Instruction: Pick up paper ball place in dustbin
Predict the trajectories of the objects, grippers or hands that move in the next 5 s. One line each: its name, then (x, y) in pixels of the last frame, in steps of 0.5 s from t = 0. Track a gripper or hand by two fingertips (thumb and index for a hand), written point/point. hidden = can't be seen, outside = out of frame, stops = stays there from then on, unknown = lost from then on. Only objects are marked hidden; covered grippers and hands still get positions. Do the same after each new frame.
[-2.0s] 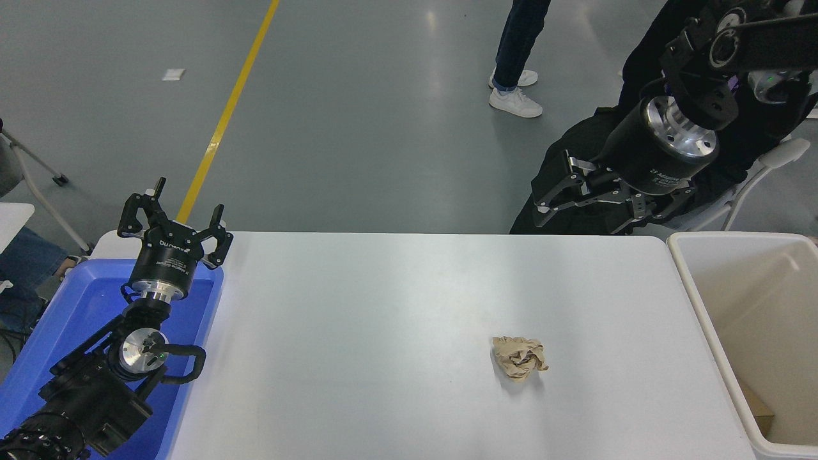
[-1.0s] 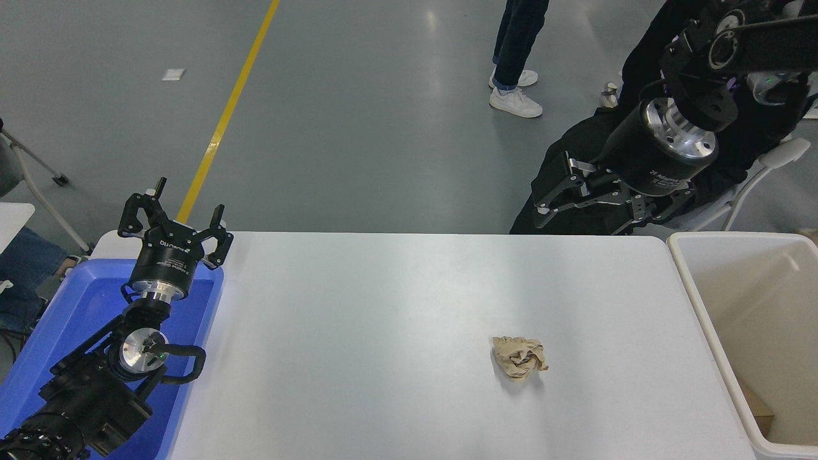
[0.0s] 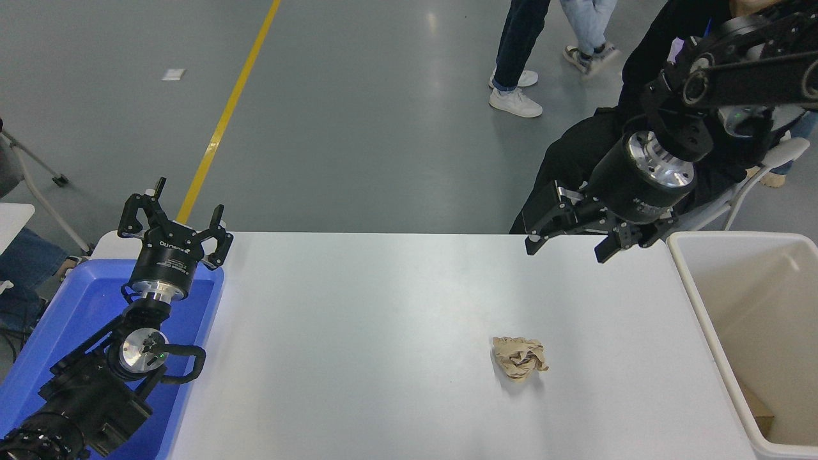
crumpled brown paper ball: (519, 356) (519, 356) (519, 356) (519, 356) (519, 359) (518, 360) (514, 362) (511, 361) (514, 347) (529, 316) (539, 235)
robot's right gripper: (536, 248)/(601, 256) (515, 306)/(566, 310) (514, 331)/(562, 335) (509, 339)/(557, 343) (502, 347)/(549, 353) (498, 350)/(543, 357) (510, 355)/(526, 358) (518, 357)/(518, 357) (512, 347)/(512, 347) (533, 316)/(533, 316) (548, 228)/(548, 228)

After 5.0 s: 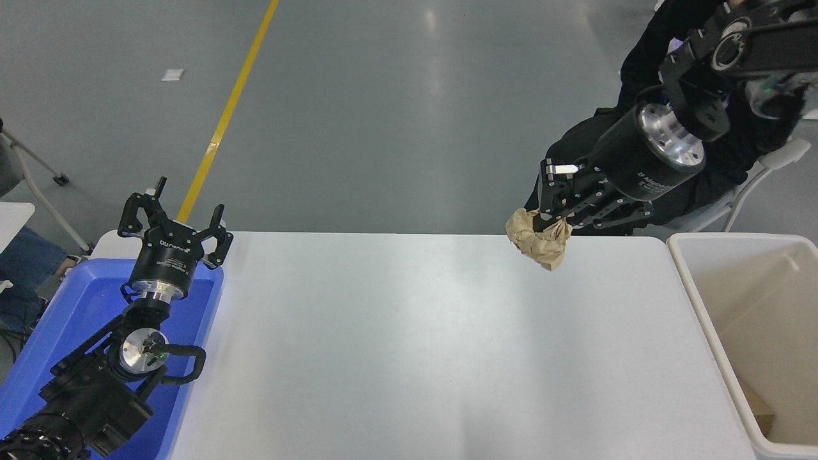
crumpled brown paper ball: (538, 238) (559, 205) (696, 221) (787, 294) (809, 333) (814, 339) (815, 336) hidden hidden hidden hidden
left hand: outside outside (621, 174)/(610, 184) (621, 171)/(611, 179) (620, 170)/(609, 178) (619, 180)/(606, 189) (601, 193)/(587, 201) (589, 202)/(575, 209) (593, 204)/(574, 214) (636, 221)/(624, 231) outside
right hand: outside outside (658, 171)/(660, 204) (665, 162)/(660, 195) (661, 161)/(656, 193) (664, 176)/(655, 206) (646, 189)/(638, 221) (690, 174)/(673, 189) (776, 224)/(782, 233) (770, 302)/(766, 325) outside
robot's right gripper: (546, 235)/(546, 235) (566, 190)/(566, 190) (694, 196)/(694, 196) (808, 295)/(808, 295) outside outside outside outside outside (790, 316)/outside (696, 305)/(753, 343)

